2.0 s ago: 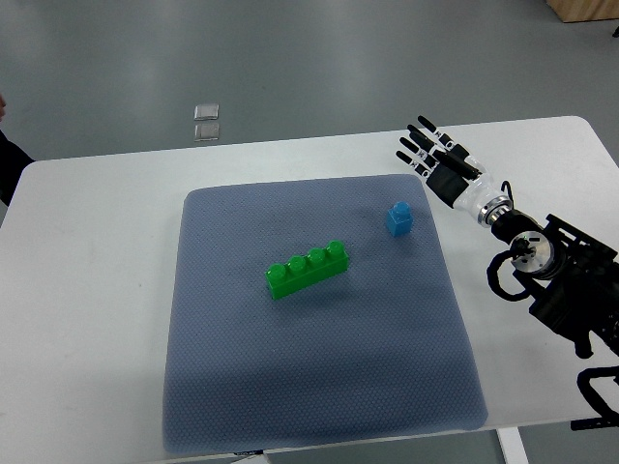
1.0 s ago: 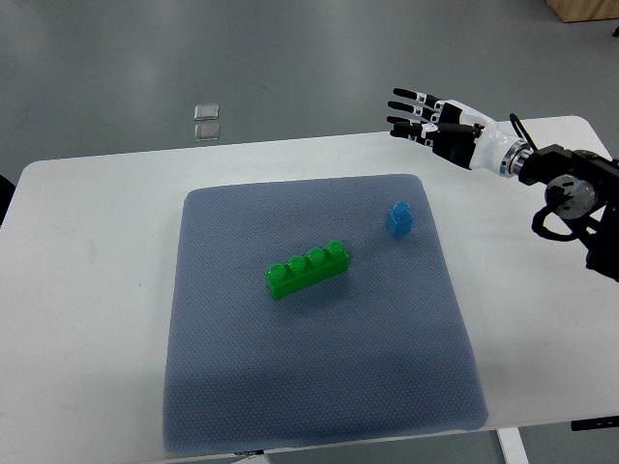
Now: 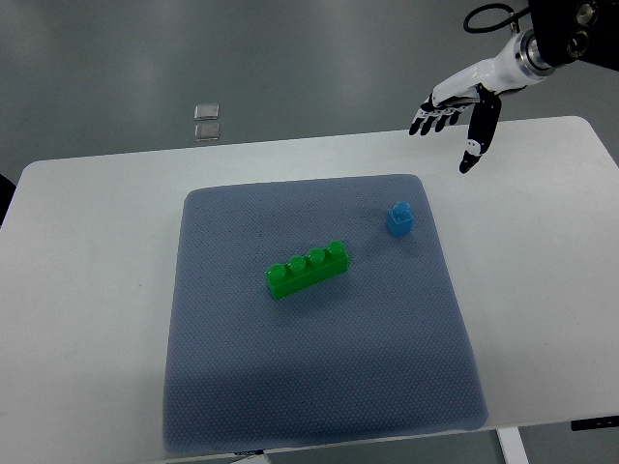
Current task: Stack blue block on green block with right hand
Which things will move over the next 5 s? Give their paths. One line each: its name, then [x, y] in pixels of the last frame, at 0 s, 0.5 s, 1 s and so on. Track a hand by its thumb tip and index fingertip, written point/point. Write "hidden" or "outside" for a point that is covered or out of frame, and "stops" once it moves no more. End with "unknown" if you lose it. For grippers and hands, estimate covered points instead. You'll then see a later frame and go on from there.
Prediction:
small blue block: [399, 219] [399, 219] [399, 219] [399, 219] [399, 219] [399, 219] [398, 219] [397, 220] [404, 192] [368, 169] [312, 191]
five-fingered robot hand: [462, 171]/[411, 133] [441, 190]/[391, 154] [432, 207]/[386, 170] [422, 224]/[381, 187] [416, 230]/[380, 198] [412, 229]/[382, 205] [407, 227]/[385, 213] [403, 225]/[384, 213] [411, 196]/[391, 185] [377, 173]/[353, 162] [321, 195]/[296, 185]

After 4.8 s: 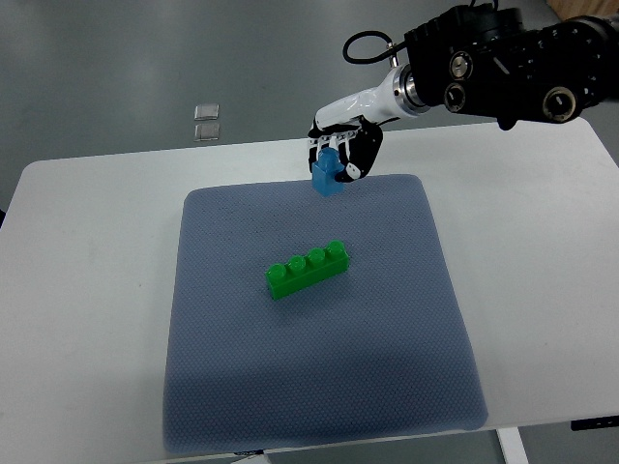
small blue block: [328, 174] [290, 215] [302, 221] [310, 230] [312, 240] [314, 242] [320, 246] [317, 244] stops
five-fingered robot hand: [337, 178]/[311, 167] [299, 218]/[274, 209] [310, 225]/[287, 215] [319, 234]/[297, 223] [321, 245]/[300, 233] stops

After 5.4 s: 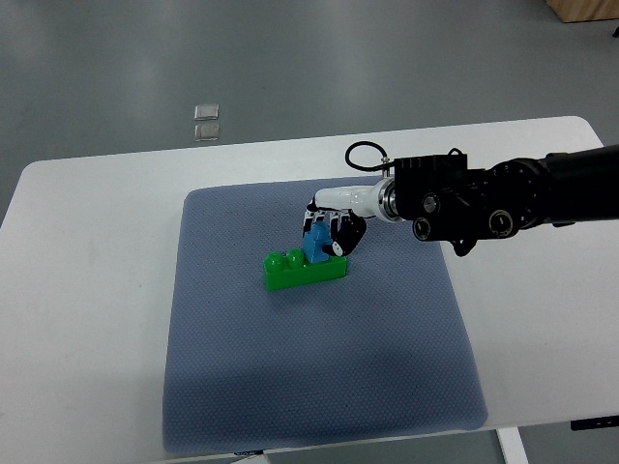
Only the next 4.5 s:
five-fingered robot hand: [324, 248]/[304, 235] [325, 250]/[305, 236] [332, 262]/[300, 229] [333, 260]/[296, 217] [331, 248]/[294, 203] [322, 254]/[285, 210] [308, 155]/[300, 108] [357, 98]/[357, 66] [400, 111]/[385, 80] [413, 120]/[399, 87]

